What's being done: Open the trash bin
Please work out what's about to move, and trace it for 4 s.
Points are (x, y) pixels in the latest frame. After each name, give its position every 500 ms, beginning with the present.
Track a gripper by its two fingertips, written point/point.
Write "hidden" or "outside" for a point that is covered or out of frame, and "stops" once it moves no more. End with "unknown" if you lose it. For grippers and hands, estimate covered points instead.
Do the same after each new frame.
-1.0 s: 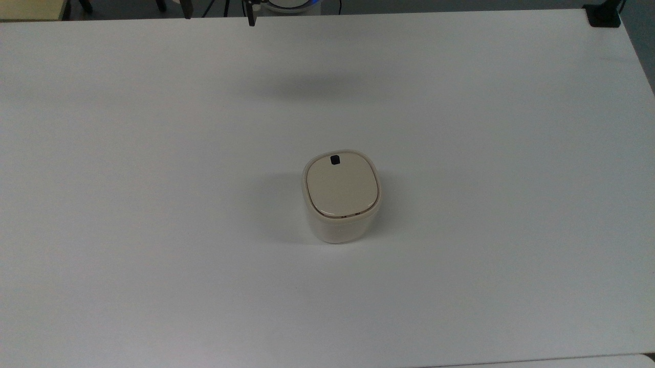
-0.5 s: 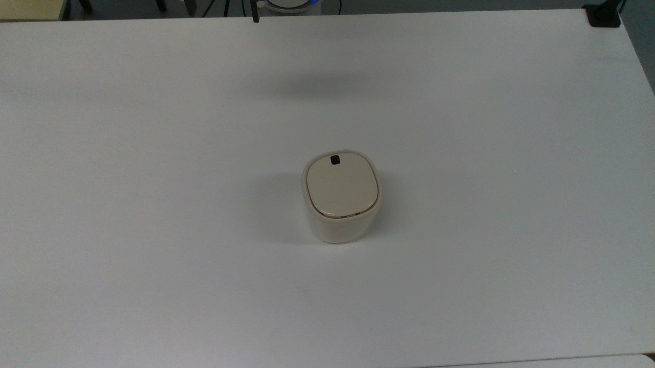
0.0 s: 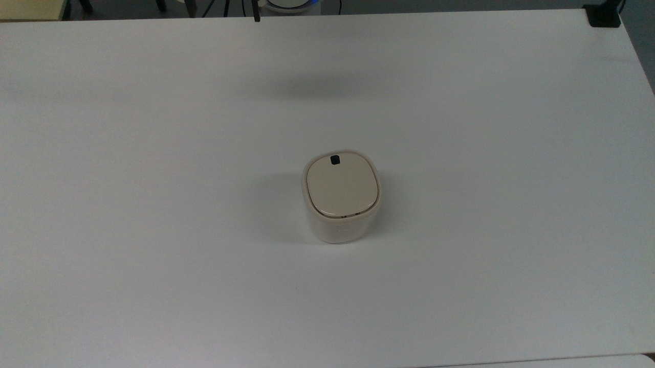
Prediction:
gripper: (198, 19)/(256, 21) (210, 31)/(266, 23) (263, 73)/(279, 73) (306, 125)/(306, 125) (329, 157)/(330, 157) (338, 167)/(339, 167) (331, 162)/(332, 162) (288, 104)/(306, 109) (256, 41)/(309, 55)

